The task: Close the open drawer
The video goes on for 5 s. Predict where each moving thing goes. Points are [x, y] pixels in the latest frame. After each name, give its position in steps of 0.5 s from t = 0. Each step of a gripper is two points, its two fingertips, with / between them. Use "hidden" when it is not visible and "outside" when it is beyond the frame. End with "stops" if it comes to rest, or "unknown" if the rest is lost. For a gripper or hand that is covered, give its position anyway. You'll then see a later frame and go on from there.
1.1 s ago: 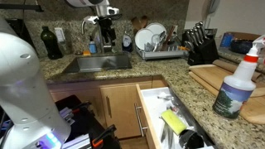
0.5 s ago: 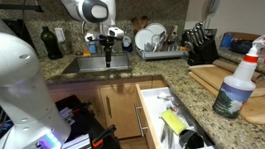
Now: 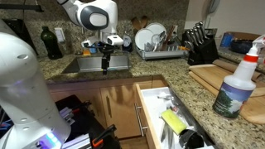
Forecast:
wooden drawer with metal handle: [168, 121] [168, 121] [168, 121] [168, 121] [168, 121] [169, 121] [174, 120] [182, 120] [186, 120] [186, 121] [190, 122]
gripper: [106, 74]/[107, 67] [114, 86]/[119, 80] [121, 92]/[128, 84] [117, 97]/[127, 90] [116, 103]/[127, 97] [120, 107]/[132, 101] [130, 117]/[145, 113] [148, 122]/[165, 116] [154, 120]/[171, 113] [149, 115]/[163, 108] [152, 120]/[165, 113]

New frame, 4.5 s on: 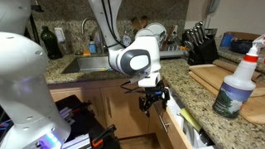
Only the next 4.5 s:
wooden drawer with metal handle: [186, 120] [190, 122] [193, 123] [195, 123] [195, 123] [195, 123] [195, 123] [196, 124] [199, 126] [200, 127]
gripper: [149, 115]/[164, 108] [151, 120]/[164, 113] [166, 130]/[180, 120] [173, 132]/[184, 119] [171, 128]/[183, 116] [157, 123]/[169, 114] [152, 125]/[165, 117] [163, 127]/[177, 118] [167, 138]/[182, 129] outside/[196, 141]

